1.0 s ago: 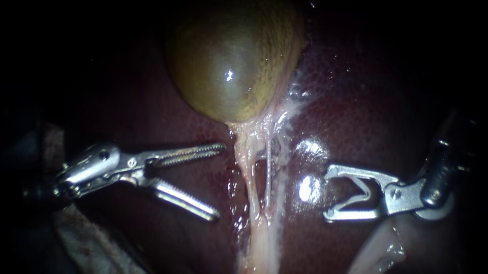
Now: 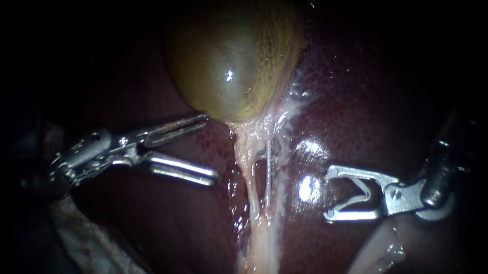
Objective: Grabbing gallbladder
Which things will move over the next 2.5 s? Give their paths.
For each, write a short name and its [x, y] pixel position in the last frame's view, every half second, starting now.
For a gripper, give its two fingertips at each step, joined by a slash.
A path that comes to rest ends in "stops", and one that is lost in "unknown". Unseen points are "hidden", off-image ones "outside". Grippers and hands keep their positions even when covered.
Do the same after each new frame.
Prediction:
left gripper: [208, 118]/[217, 179] [211, 126]/[232, 162] [230, 129]/[252, 156] [244, 135]/[262, 147] [252, 139]/[255, 142] [252, 136]/[254, 139]

